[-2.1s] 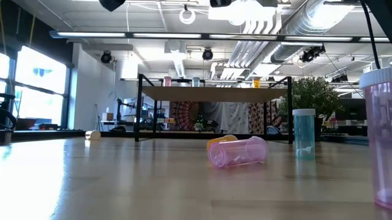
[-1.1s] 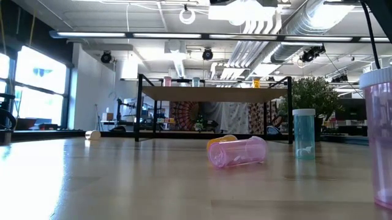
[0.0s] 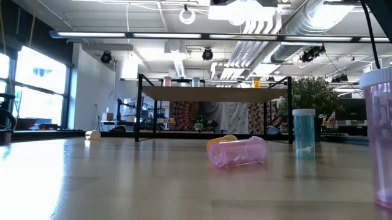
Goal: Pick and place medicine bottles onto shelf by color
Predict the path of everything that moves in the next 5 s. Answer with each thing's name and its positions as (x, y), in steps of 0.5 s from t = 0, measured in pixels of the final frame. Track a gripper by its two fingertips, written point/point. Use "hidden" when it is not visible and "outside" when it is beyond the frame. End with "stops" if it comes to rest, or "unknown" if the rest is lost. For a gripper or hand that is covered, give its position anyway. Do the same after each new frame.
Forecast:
pink pill bottle: hidden hidden hidden hidden (187, 2) (182, 5) (176, 8) (171, 14) (164, 35) (167, 53) (171, 62)
robot's left gripper: outside outside outside outside outside outside outside outside outside (122, 11)/(130, 8) (122, 11)/(130, 9)
robot's right gripper: outside outside outside (191, 3)/(194, 10) (183, 2)/(184, 8) outside outside (166, 16)/(167, 19) (161, 38)/(164, 40) (164, 56)/(167, 58) (167, 65)/(171, 67)

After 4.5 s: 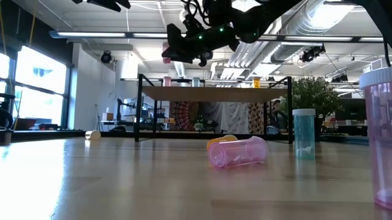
pink pill bottle: (167, 53) (171, 62) (167, 75) (164, 78) stops
robot's right gripper: (164, 56)/(167, 58) (167, 65)/(171, 67) (163, 73)/(167, 76) (159, 77)/(164, 79) (160, 80)/(165, 82) (160, 83)/(164, 85) (160, 84)/(165, 86) (159, 85)/(168, 89) (161, 82)/(170, 85) (163, 85)/(173, 87) (164, 79)/(171, 83)

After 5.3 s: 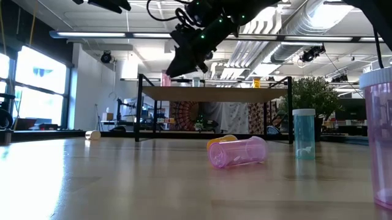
robot's left gripper: (123, 13)/(131, 10) (122, 13)/(130, 11) (121, 17)/(129, 15) (120, 19)/(128, 18) (119, 19)/(128, 18) (120, 19)/(129, 18) (132, 21)/(138, 17) (129, 30)/(133, 22) (125, 21)/(125, 10) (126, 14)/(125, 1) (126, 13)/(125, 0)
robot's right gripper: (168, 74)/(170, 76) (166, 74)/(166, 74) (168, 77)/(168, 77) (167, 76)/(167, 76) (166, 75)/(166, 75) (170, 75)/(170, 75) (180, 40)/(180, 40) (189, 32)/(189, 32) (224, 35)/(224, 35) (256, 26)/(256, 26) outside/(250, 8)

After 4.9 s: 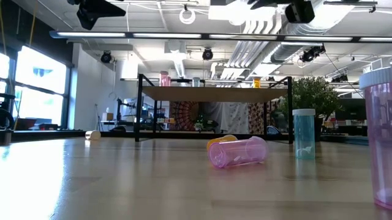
orange pill bottle: (222, 145) (222, 145) (222, 145) (222, 145) (222, 145) (222, 145) (222, 145) (222, 145) (219, 126) (214, 101) (210, 77)
robot's left gripper: (126, 14)/(125, 1) (126, 14)/(125, 1) (125, 14)/(123, 1) (121, 18)/(117, 5) (121, 18)/(116, 6) stops
robot's right gripper: (249, 4)/(251, 8) outside outside/(221, 7) (198, 42)/(214, 51) (205, 82)/(224, 88) (214, 115)/(234, 119) (219, 132)/(238, 136) (218, 142)/(236, 146) (223, 150)/(235, 152) (211, 138)/(219, 140) (206, 85)/(213, 86)

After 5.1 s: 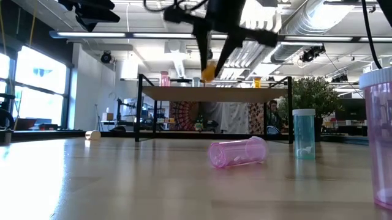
orange pill bottle: (209, 72) (244, 27) (266, 1) hidden (302, 14) (278, 32) (267, 51) (260, 70) (258, 76) (258, 78) (258, 80)
robot's left gripper: (120, 20)/(115, 9) (122, 17)/(118, 6) (127, 17)/(126, 9) (127, 9)/(131, 2) (124, 10)/(130, 3) (124, 9)/(129, 4) stops
robot's right gripper: (209, 72)/(215, 74) (243, 23)/(248, 24) outside outside (298, 16)/(302, 17) (271, 31)/(275, 33) (257, 54)/(262, 55) (254, 73)/(259, 73) (254, 81)/(259, 81) stops

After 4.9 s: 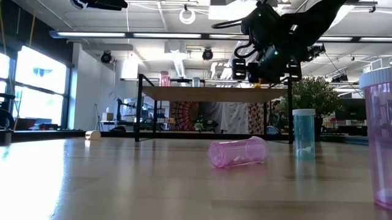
robot's left gripper: (123, 9)/(128, 7) (123, 8)/(128, 7) (123, 8)/(128, 7) (123, 8)/(128, 7) (123, 8)/(128, 7) (123, 8)/(128, 7) (123, 8)/(128, 7) (123, 8)/(128, 7) (125, 8)/(130, 5) (129, 8)/(133, 2) (130, 20)/(134, 14)
robot's right gripper: (253, 84)/(258, 84) (249, 84)/(259, 85) (250, 79)/(259, 80) (248, 80)/(256, 81) (248, 79)/(257, 81) (248, 74)/(257, 76) (248, 69)/(257, 71) (247, 60)/(256, 62) (245, 24)/(254, 25) (239, 17)/(246, 17) (236, 23)/(242, 28)

